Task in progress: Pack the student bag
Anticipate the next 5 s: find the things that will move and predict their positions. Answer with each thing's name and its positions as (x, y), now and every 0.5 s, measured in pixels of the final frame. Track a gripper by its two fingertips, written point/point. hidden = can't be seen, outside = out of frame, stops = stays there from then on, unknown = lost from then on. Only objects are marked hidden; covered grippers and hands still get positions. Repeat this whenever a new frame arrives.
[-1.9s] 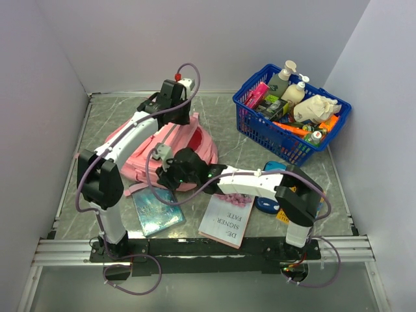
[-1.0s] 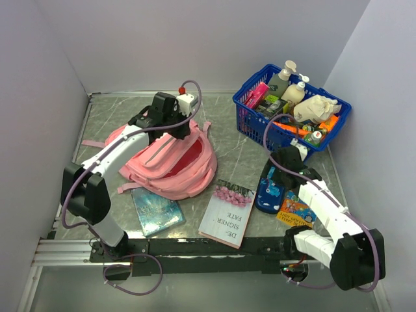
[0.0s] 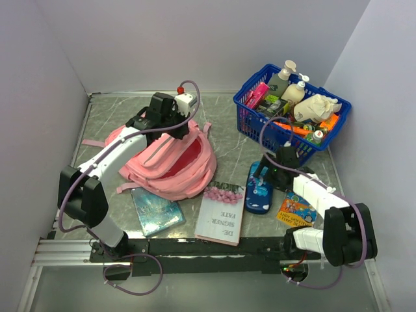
blue pencil case: (259, 188) (252, 190) (245, 192) (243, 197) (242, 204) (243, 206) (246, 202) (249, 199) (246, 202) (241, 205) (233, 209)
white book with pink flowers: (221, 213) (213, 217) (206, 222) (205, 224) (204, 228) (203, 230) (203, 231) (203, 231) (203, 231) (201, 233) (198, 236)
robot's right gripper: (254, 176)/(272, 185) (244, 173)/(261, 181) (237, 175)/(253, 181) (232, 178)/(246, 182) (231, 188)/(244, 190) (231, 193)/(243, 193) (226, 201)/(241, 198) (246, 180)/(267, 180) (245, 192)/(264, 196) (241, 198)/(258, 205) (234, 200)/(247, 207)

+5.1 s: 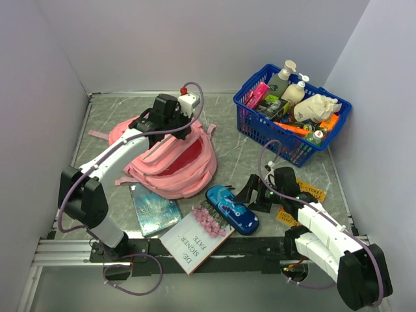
pink backpack: (166, 156) (165, 154) (163, 152) (162, 151) (161, 150) (157, 147) (156, 146) (155, 145) (153, 144) (149, 139) (149, 138)
blue pencil case: (232, 209) (232, 209) (232, 209) (230, 206) (229, 203) (227, 193) (228, 189) (226, 188) (222, 186) (210, 186) (209, 187)
robot's left gripper: (191, 131)/(191, 131) (182, 123)/(197, 137) (211, 150)/(217, 166) (216, 170)/(220, 182) (215, 180)/(217, 186) (214, 174)/(216, 178) (205, 167)/(207, 171) (203, 177)/(205, 179) (207, 174)/(208, 176) (207, 172)/(209, 176) (193, 159)/(197, 166)
robot's right gripper: (234, 199)/(247, 206) (244, 198)/(261, 204) (247, 215)/(264, 227) (243, 218)/(256, 235) (238, 208)/(250, 226) (242, 184)/(254, 199) (243, 187)/(256, 200) (238, 180)/(251, 192) (235, 180)/(247, 188) (232, 185)/(234, 186) (235, 168)/(236, 169)

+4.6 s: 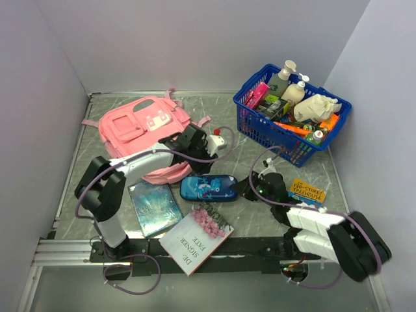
blue pencil case: (209, 188) (209, 186) (214, 185) (222, 184) (228, 184) (231, 183) (230, 181) (229, 178) (227, 174) stops
robot's left gripper: (205, 166)/(209, 172) (189, 166)/(192, 173) (181, 192)/(183, 198) (191, 183)/(192, 186) (197, 149)/(198, 151) (212, 190)/(212, 192) (212, 185)/(213, 186) (214, 180)/(214, 182) stops
robot's right gripper: (231, 186)/(234, 187) (236, 168)/(238, 168) (214, 155)/(229, 155) (208, 167)/(222, 165) (226, 171)/(241, 173) (236, 175)/(252, 181) (232, 180)/(244, 186) (228, 181)/(238, 186) (226, 180)/(235, 184) (225, 179)/(234, 180) (221, 178)/(229, 179)

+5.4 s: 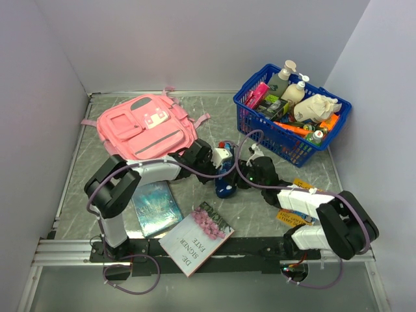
pink backpack: (148, 135) (148, 136) (147, 133) (146, 133) (146, 132) (154, 134) (164, 138) (171, 143) (176, 145) stops
blue pencil case: (226, 170) (228, 169) (230, 170) (230, 171) (231, 172) (223, 162) (213, 149) (197, 144) (191, 142) (189, 141) (191, 138)
robot's left gripper: (213, 178)/(214, 179) (188, 142)/(197, 155) (165, 147)/(176, 160) (166, 137)/(176, 148) (158, 136)/(167, 144) (162, 142)/(162, 142) (174, 122)/(174, 122) (182, 125)/(182, 125) (185, 128)/(185, 128) (185, 129)/(185, 129) (188, 124)/(188, 124)
robot's right gripper: (223, 177)/(231, 178) (227, 176)/(234, 177) (228, 178)/(235, 179) (228, 178)/(234, 180) (229, 179)/(235, 180) (229, 176)/(234, 177) (215, 154)/(219, 156) (197, 148)/(201, 152) (183, 135)/(194, 143) (198, 149)/(205, 149) (204, 175)/(204, 175)

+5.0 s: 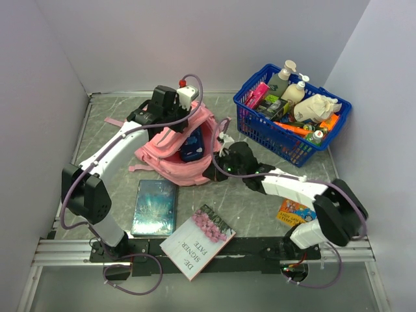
pink backpack: (177, 143) (172, 139) (173, 139) (175, 140) (175, 139) (175, 139) (175, 137) (176, 134) (178, 134) (180, 137) (179, 139)
robot's left gripper: (188, 124)/(188, 124) (188, 125)/(188, 125) (189, 133)/(192, 136) (154, 115)/(166, 126) (152, 149)/(155, 161) (153, 153)/(154, 167) (157, 157)/(157, 163) (161, 146)/(161, 146) (168, 147)/(168, 147) (171, 149)/(171, 149) (175, 150)/(175, 150)
robot's right gripper: (203, 174)/(203, 174) (197, 155)/(197, 155) (211, 152)/(212, 152) (194, 163)/(213, 158) (196, 165)/(213, 162) (197, 163)/(213, 161) (197, 163)/(212, 162) (196, 171)/(210, 170) (176, 168)/(190, 165) (180, 160)/(192, 157) (183, 160)/(191, 158)

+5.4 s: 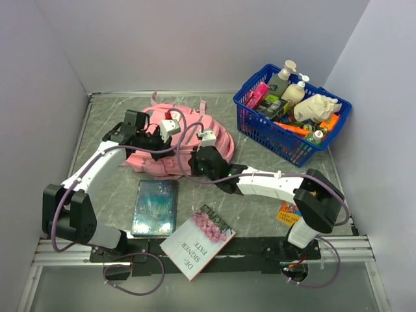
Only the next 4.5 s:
robot's left gripper: (175, 153)/(175, 153) (176, 156)/(176, 156) (176, 156)/(176, 156) (176, 155)/(176, 155) (176, 161)/(176, 161) (171, 165)/(171, 165) (149, 136)/(156, 150) (182, 149)/(185, 164) (195, 147)/(199, 162) (197, 153)/(197, 154)
robot's right gripper: (190, 161)/(190, 161) (195, 166)/(204, 164) (186, 160)/(196, 158) (188, 161)/(194, 160) (195, 166)/(196, 165) (215, 166)/(215, 166) (210, 163)/(210, 163) stops

